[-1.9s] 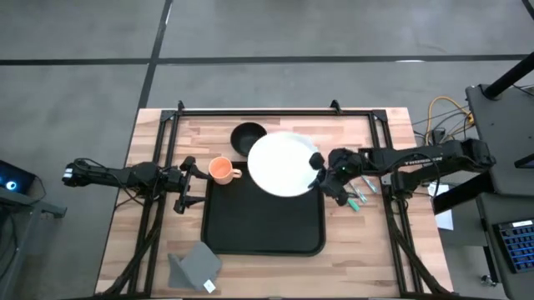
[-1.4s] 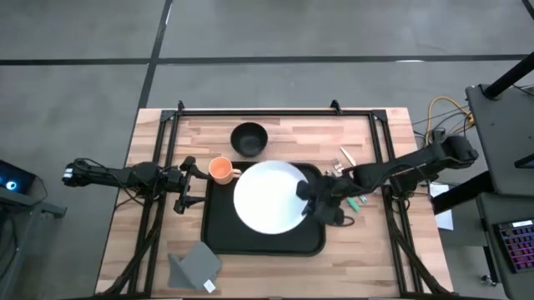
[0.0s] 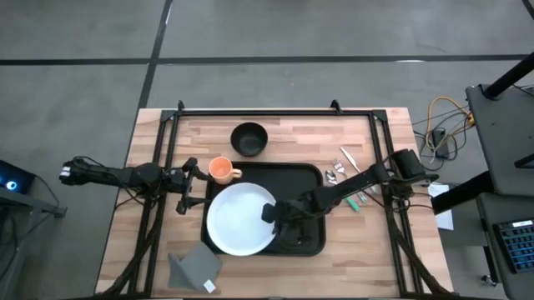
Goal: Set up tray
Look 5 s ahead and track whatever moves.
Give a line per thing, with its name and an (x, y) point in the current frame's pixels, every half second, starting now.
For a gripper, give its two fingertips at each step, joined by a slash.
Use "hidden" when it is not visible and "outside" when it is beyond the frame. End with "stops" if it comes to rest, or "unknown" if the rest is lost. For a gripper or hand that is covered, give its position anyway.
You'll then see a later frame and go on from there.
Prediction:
robot's right gripper: (272, 234)/(272, 234) (270, 234)/(270, 234) (268, 233)/(268, 233) (268, 233)/(268, 233) (268, 233)/(267, 232) (268, 234)/(264, 231) (270, 232)/(264, 227) (272, 219)/(266, 214) (276, 206)/(271, 200) (276, 195)/(272, 190) (279, 187)/(275, 182)

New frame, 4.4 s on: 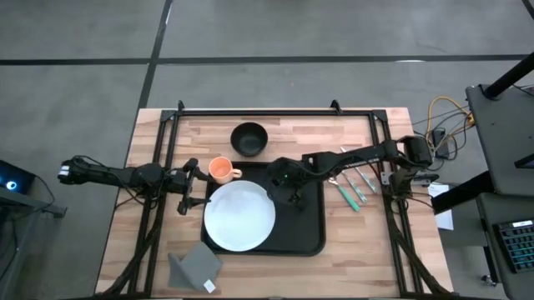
black bowl: (249, 139) (249, 139) (249, 139) (249, 139) (249, 139) (249, 139) (250, 140) (250, 141) (252, 140) (255, 140) (258, 149)
robot's right gripper: (276, 198)/(272, 192) (279, 189)/(274, 183) (275, 179)/(272, 173) (269, 161)/(266, 155) (262, 154)/(259, 148) (261, 158)/(258, 152) (263, 158)/(260, 153) (261, 155)/(261, 154) (262, 154)/(262, 154) (264, 157)/(264, 157) (268, 169)/(268, 169)

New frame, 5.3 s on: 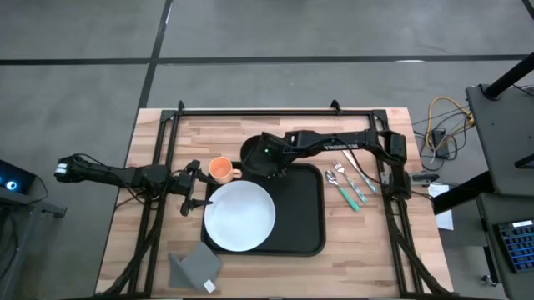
black bowl: (259, 154) (263, 157) (261, 179) (255, 193) (250, 199) (245, 203) (242, 208) (239, 211) stops
robot's right gripper: (266, 171)/(266, 171) (268, 177)/(268, 177) (271, 198)/(271, 198) (267, 212)/(267, 212) (264, 217)/(264, 217) (259, 221)/(259, 221) (255, 226)/(255, 226) (255, 227)/(255, 227) (254, 230)/(254, 230) (255, 231)/(252, 228) (255, 229)/(249, 223)

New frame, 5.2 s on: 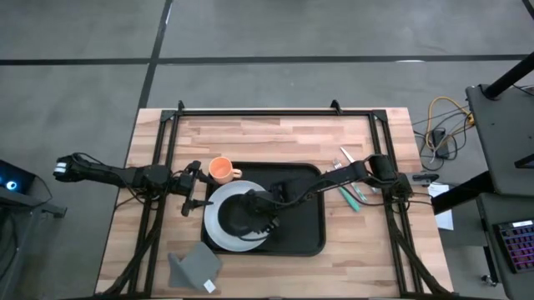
robot's right gripper: (258, 229)/(252, 222) (277, 224)/(272, 217) (306, 209)/(303, 203) (320, 186)/(321, 180) (336, 183)/(339, 178) (339, 181)/(342, 177) (309, 185)/(311, 180) (299, 178)/(300, 175) (302, 187)/(302, 187) (317, 186)/(317, 186) (329, 185)/(329, 185)

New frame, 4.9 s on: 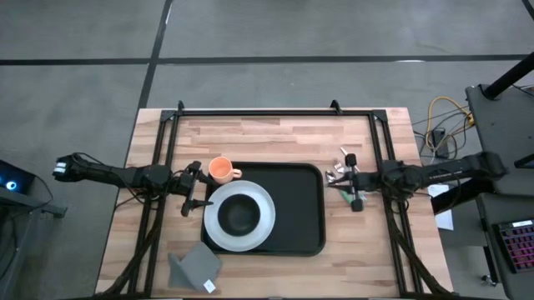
robot's left gripper: (218, 185)/(215, 202) (218, 185)/(215, 202) (218, 185)/(215, 201) (218, 183)/(215, 199) (218, 184)/(215, 199) (217, 190)/(211, 205) (218, 197)/(214, 210) (217, 218)/(215, 227) (209, 228)/(212, 237) (204, 236)/(211, 243) (196, 245)/(206, 252)

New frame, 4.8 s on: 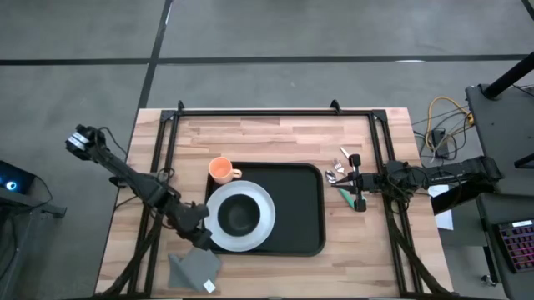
gray cloth napkin: (194, 268) (194, 268) (194, 268) (195, 268) (195, 269) (199, 268) (216, 264) (231, 264) (250, 267) (262, 257) (284, 241)
robot's left gripper: (199, 242)/(208, 249) (194, 246)/(205, 252) (189, 248)/(201, 253) (195, 257)/(207, 263) (199, 259)/(203, 261) (205, 264)/(205, 264) (223, 263)/(223, 263) (241, 261)/(241, 261) (260, 269)/(260, 269) (275, 248)/(275, 248) (292, 230)/(292, 230)

